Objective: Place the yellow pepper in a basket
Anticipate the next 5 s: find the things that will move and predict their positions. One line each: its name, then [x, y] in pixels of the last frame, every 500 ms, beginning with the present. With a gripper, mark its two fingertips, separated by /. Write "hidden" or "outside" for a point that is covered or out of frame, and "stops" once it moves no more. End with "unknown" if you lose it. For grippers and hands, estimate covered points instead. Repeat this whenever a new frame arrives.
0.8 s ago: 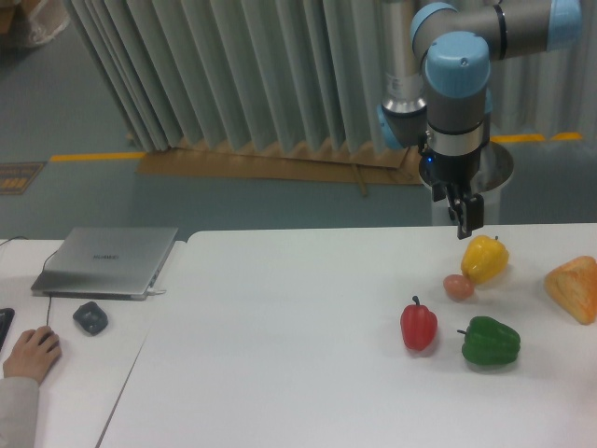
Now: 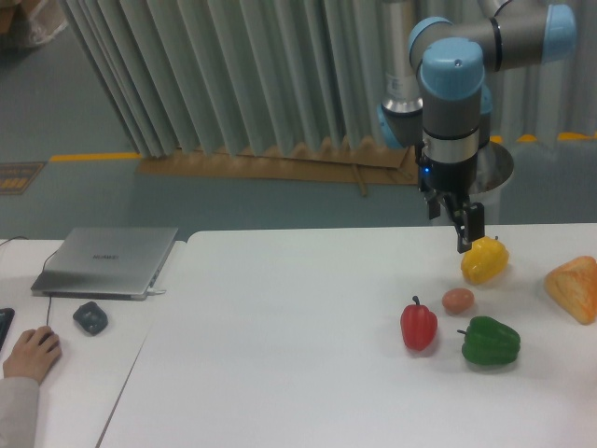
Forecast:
gripper: [462, 250]/[434, 220] [466, 250]/[438, 220] [468, 260]/[443, 227] [472, 265]/[445, 233] [491, 250]/[449, 230] [495, 254]/[459, 230] [513, 260]/[477, 234] [504, 257]/[469, 233] [498, 265]/[464, 240] stops

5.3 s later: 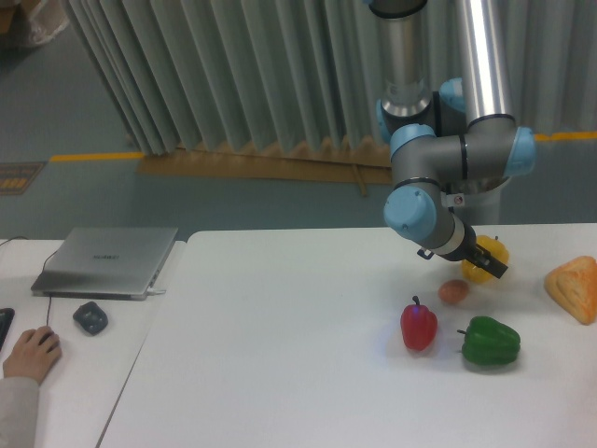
yellow bell pepper: [485, 259] [491, 258] [501, 249] [555, 268] hidden hidden hidden hidden hidden hidden hidden
gripper: [499, 269]/[465, 246] [496, 265]/[476, 251] [502, 253]/[482, 239] [575, 271]/[550, 257] outside outside outside outside outside outside outside/[584, 285]

